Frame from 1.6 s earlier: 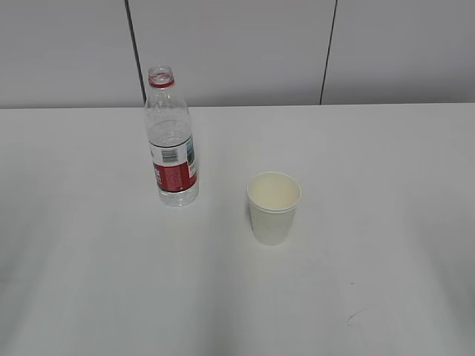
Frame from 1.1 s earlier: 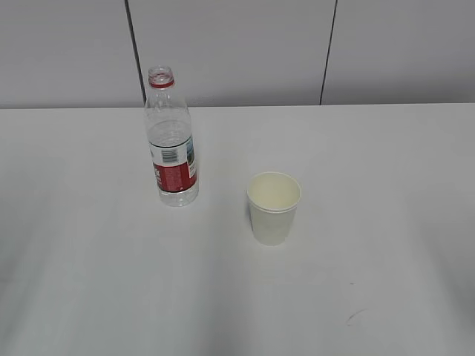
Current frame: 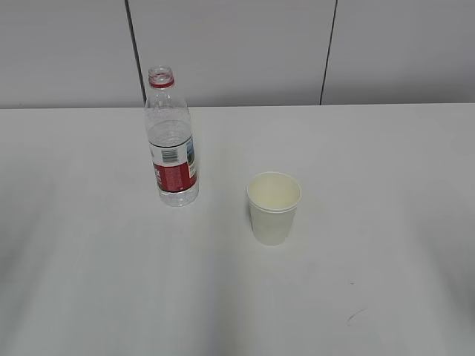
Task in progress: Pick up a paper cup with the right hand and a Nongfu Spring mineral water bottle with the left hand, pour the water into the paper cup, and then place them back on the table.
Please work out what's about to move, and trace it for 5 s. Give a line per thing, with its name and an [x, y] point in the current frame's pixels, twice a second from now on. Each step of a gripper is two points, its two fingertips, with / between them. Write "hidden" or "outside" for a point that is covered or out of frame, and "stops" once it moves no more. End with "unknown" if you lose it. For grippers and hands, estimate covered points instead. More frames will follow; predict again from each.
robot's left gripper: outside outside outside outside outside outside outside outside [11, 153]/[41, 164] [35, 184]/[73, 200] [59, 182]/[94, 200]
robot's right gripper: outside outside outside [470, 201]/outside [433, 204]/outside [418, 207]/[462, 187] [402, 225]/[442, 206] [391, 234]/[427, 211] [381, 243]/[415, 216] [374, 245]/[406, 217] [341, 244]/[365, 216]

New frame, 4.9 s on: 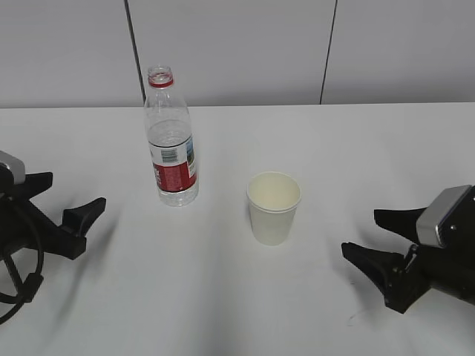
white paper cup: [273, 208] [273, 208] [272, 208] [272, 208] [272, 208] [267, 209] [268, 199] [277, 168] stops
robot's left gripper: [57, 183]/[92, 200] [61, 186]/[95, 203] [64, 190]/[98, 207] [64, 190]/[98, 207] [64, 190]/[98, 207] [65, 190]/[99, 207] [70, 191]/[103, 210] [79, 184]/[111, 203] [111, 155]/[138, 176] [145, 160]/[169, 181] [157, 158]/[180, 176]
robot's right gripper: [350, 247]/[376, 220] [324, 237]/[344, 209] [286, 219]/[306, 191] [280, 236]/[298, 210] [274, 240]/[291, 214] [257, 240]/[273, 212] [258, 222]/[274, 199] [265, 191]/[283, 171] stops

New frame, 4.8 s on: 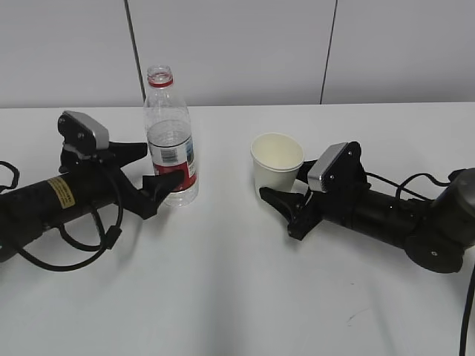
clear water bottle with red label: [171, 141] [171, 140] [171, 140] [173, 137] [174, 133] [181, 128] [187, 122] [190, 117] [191, 113] [191, 110] [191, 109]
white paper cup: [277, 168] [275, 170] [273, 173] [268, 175] [263, 177] [263, 178] [263, 179] [263, 179] [263, 179] [259, 182] [254, 186]
robot's left gripper: [152, 153]/[176, 172] [172, 154]/[196, 172] [172, 159]/[196, 176] [178, 163]/[189, 171] [176, 149]/[187, 159] [172, 128]/[182, 140] [184, 124]/[194, 139] [179, 117]/[187, 133] [178, 106]/[185, 124] [173, 97]/[179, 114] [174, 92]/[179, 110]
robot's right gripper: [266, 191]/[283, 171] [264, 194]/[280, 173] [263, 196]/[279, 175] [261, 198]/[277, 177] [254, 203]/[268, 179] [253, 205]/[267, 182] [253, 205]/[266, 182] [253, 204]/[266, 183] [253, 204]/[265, 183] [250, 209]/[261, 187] [248, 212]/[258, 189]

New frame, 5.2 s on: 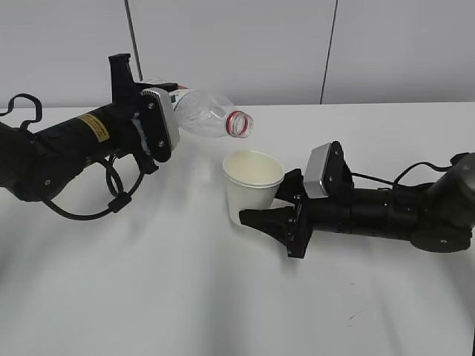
white paper cup: [252, 188] [250, 191] stops
robot's left gripper: [175, 90]/[179, 108] [176, 87]/[178, 105] [176, 85]/[178, 103] [176, 82]/[178, 100] [173, 80]/[175, 97] [173, 76]/[175, 93] stops
robot's right gripper: [245, 214]/[254, 191] [244, 217]/[252, 193] [243, 218]/[252, 195] [243, 223]/[250, 199] [243, 224]/[250, 200] [243, 224]/[250, 199] [243, 224]/[250, 199] [243, 224]/[250, 200] [243, 225]/[250, 200] [243, 225]/[250, 200] [244, 220]/[252, 196]

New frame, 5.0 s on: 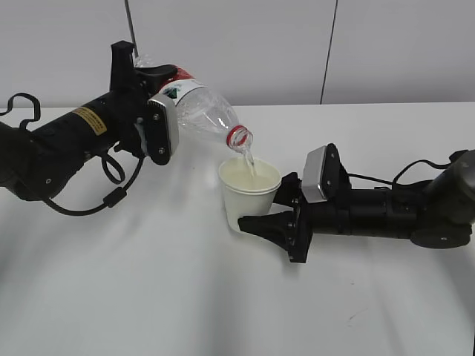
clear water bottle with red label: [191, 102] [189, 94] [172, 73] [183, 89] [191, 122] [198, 147] [200, 158] [199, 165] [198, 170] [195, 168] [194, 168]
white paper cup: [249, 194] [251, 189] [257, 173] [274, 147] [294, 139] [300, 140] [300, 146] [299, 154] [298, 160] stops
robot's left gripper: [173, 74]/[175, 91] [170, 76]/[176, 94] [166, 78]/[180, 91] [191, 102]/[203, 113] [193, 146]/[204, 159] [209, 171]/[217, 186] [209, 192]/[216, 206] [205, 194]/[213, 208] [201, 188]/[216, 213] [189, 186]/[204, 213] [149, 193]/[166, 216]
robot's right gripper: [244, 220]/[251, 196] [245, 214]/[253, 191] [247, 201]/[259, 180] [263, 167]/[279, 151] [279, 157]/[298, 144] [285, 160]/[305, 149] [285, 166]/[305, 154] [285, 180]/[304, 169] [281, 182]/[308, 166] [293, 184]/[323, 169] [298, 187]/[328, 172]

